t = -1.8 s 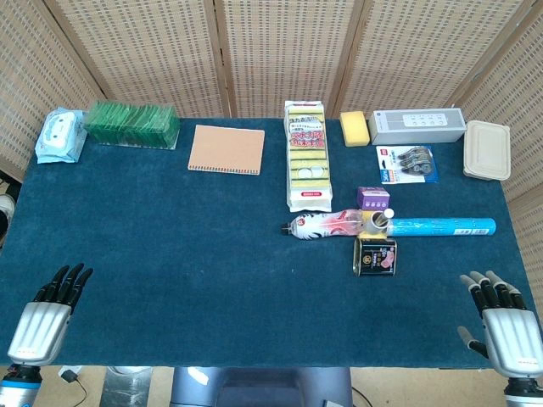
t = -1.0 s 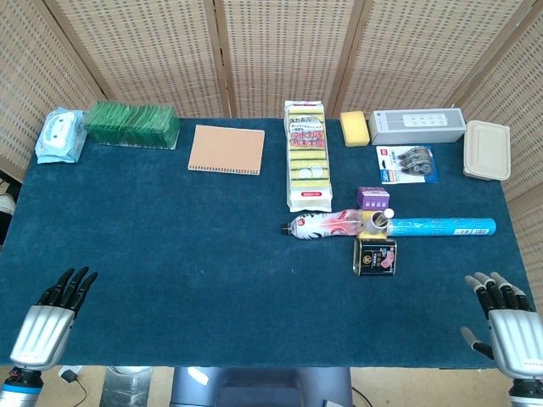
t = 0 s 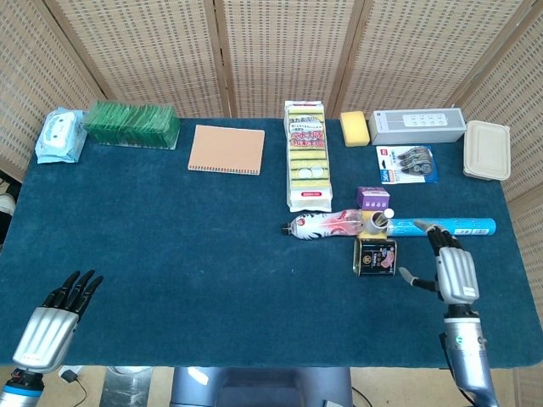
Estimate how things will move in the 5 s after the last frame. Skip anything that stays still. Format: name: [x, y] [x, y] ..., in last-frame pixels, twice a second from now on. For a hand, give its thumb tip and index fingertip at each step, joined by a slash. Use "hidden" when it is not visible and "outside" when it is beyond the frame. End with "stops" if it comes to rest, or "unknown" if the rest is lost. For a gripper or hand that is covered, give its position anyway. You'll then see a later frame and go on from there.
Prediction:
clear test tube with white cap: [381, 220] [381, 220] [381, 220] [378, 220] [377, 224] [375, 229] [367, 225] [367, 220] [374, 218] [386, 218] [401, 237]
right robot hand: [401, 270]/[415, 222] [384, 251]/[398, 209] [374, 244]/[386, 208] [366, 239]/[376, 208] [366, 232]/[375, 210] [366, 226]/[373, 213] [361, 223]/[368, 208] [359, 218]/[368, 202] [364, 216]/[375, 200] [376, 214]/[386, 203] [389, 230]/[403, 224]

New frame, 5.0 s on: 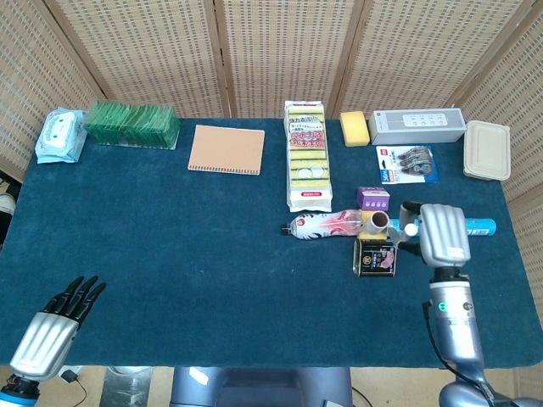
clear test tube with white cap: [401, 237] [417, 267] [428, 275] [434, 265] [434, 257] [432, 257] [430, 254] [425, 236] [407, 223] [389, 219] [377, 215]
left robot hand: [70, 319]/[105, 284] [72, 318]/[108, 283] [73, 317]/[109, 282] [73, 319]/[109, 284] [74, 321]/[111, 286] [75, 323]/[113, 288] [85, 323]/[122, 289] [103, 321]/[139, 290] [105, 323]/[141, 291] stops
right robot hand: [389, 230]/[403, 224] [403, 260]/[417, 255] [412, 264]/[427, 261] [420, 251]/[435, 250] [421, 244]/[436, 242] [418, 246]/[433, 244] [417, 246]/[432, 243] [412, 227]/[427, 223] [395, 215]/[408, 212] [378, 214]/[390, 206] [367, 213]/[378, 200]

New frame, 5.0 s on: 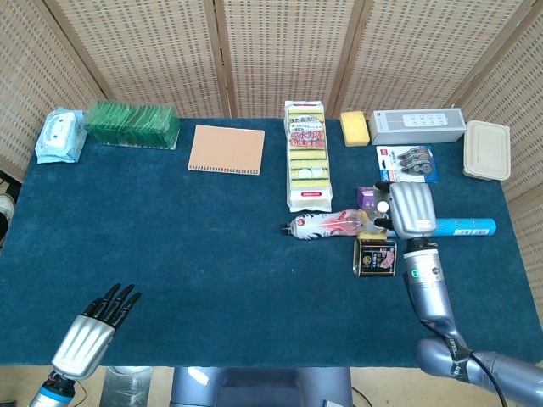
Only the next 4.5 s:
left robot hand: [106, 326]/[141, 293] [106, 326]/[142, 293] [108, 326]/[143, 293] [109, 325]/[144, 293] [109, 325]/[144, 294] [109, 326]/[144, 295] [109, 327]/[144, 295] [107, 328]/[142, 295] [100, 327]/[136, 293] [81, 321]/[118, 284]
right robot hand: [367, 213]/[378, 200] [366, 211]/[376, 198] [364, 214]/[374, 198] [363, 216]/[373, 199] [366, 217]/[372, 200] [373, 223]/[374, 189] [378, 228]/[377, 186] [397, 225]/[396, 179] [417, 261]/[417, 213] [428, 310]/[434, 258]

